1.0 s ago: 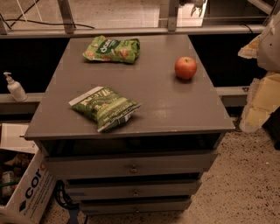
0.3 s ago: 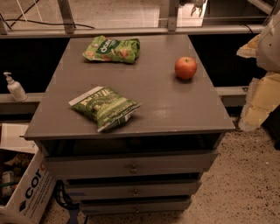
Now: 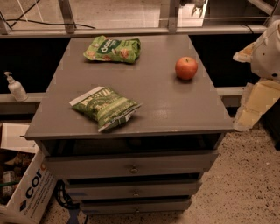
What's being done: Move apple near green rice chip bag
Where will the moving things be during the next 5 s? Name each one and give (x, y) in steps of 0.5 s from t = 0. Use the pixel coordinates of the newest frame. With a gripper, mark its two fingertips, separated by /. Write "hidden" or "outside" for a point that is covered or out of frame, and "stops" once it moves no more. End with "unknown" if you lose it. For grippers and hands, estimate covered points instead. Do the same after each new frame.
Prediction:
red apple: (186, 68) (186, 68) (186, 68) (186, 68) (186, 68) (186, 68) (186, 68) (186, 67) (187, 64) (182, 62) (171, 57)
robot gripper: (239, 128)/(234, 58) (222, 116)/(227, 56) (207, 101)/(221, 47) (204, 99)/(219, 46) (194, 93)/(213, 46) (185, 87)/(207, 48) (182, 84)/(207, 52) (180, 80)/(203, 57) (181, 74)/(192, 61) (176, 71)/(186, 58) (165, 66)/(175, 53)

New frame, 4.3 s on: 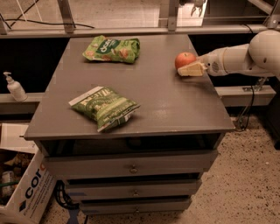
red apple: (186, 63) (175, 59) (164, 54) (154, 52) (146, 54) (139, 55) (132, 54) (128, 54) (126, 54) (124, 53) (123, 54)
green rice chip bag: (113, 50) (113, 50) (113, 50) (113, 50) (113, 50) (110, 49) (106, 47) (105, 47) stops
robot gripper: (179, 72)/(190, 59) (169, 68)/(179, 55) (158, 63)/(168, 50) (148, 61)/(158, 48) (140, 65)/(150, 50) (134, 65)/(144, 51) (127, 64)/(137, 50) (124, 64)/(133, 50) (121, 64)/(131, 50) (119, 63)/(130, 49) (119, 66)/(135, 46)

